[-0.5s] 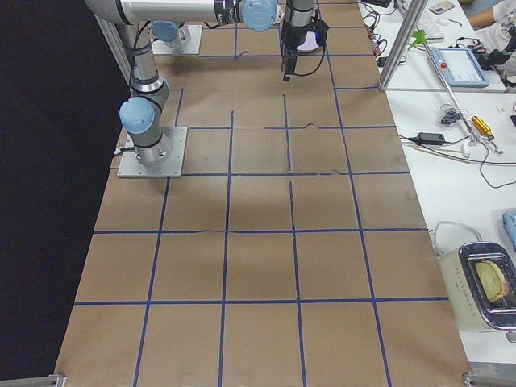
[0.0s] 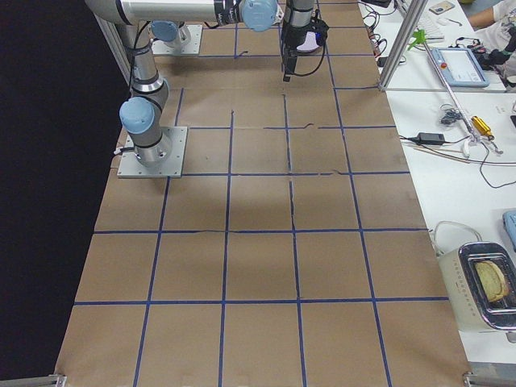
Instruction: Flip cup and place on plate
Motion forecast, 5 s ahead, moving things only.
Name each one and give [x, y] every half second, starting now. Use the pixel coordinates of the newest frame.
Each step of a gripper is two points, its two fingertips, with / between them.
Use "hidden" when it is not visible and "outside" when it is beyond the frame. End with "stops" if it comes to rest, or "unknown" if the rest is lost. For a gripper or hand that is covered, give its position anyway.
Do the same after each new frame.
white cup: [279, 14] [279, 14] [279, 14] [279, 14] [279, 14] [279, 14] [279, 14] [279, 14] [279, 13] [279, 11] [281, 3]
robot's left gripper: outside outside outside outside outside outside outside outside [258, 3]/outside outside outside

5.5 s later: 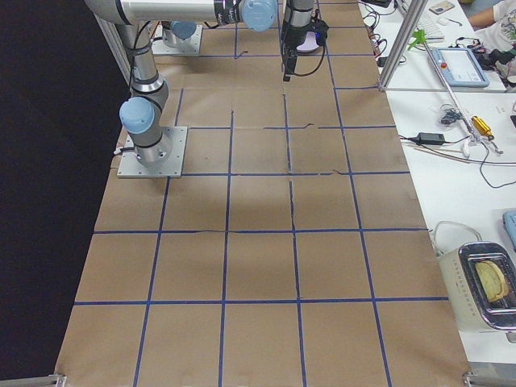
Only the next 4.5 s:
robot's left gripper: outside [289, 9]/[289, 9] [291, 21]/[291, 21] [289, 26]/[288, 27] [290, 19]/[285, 25] [286, 3]/[282, 12] outside outside outside outside

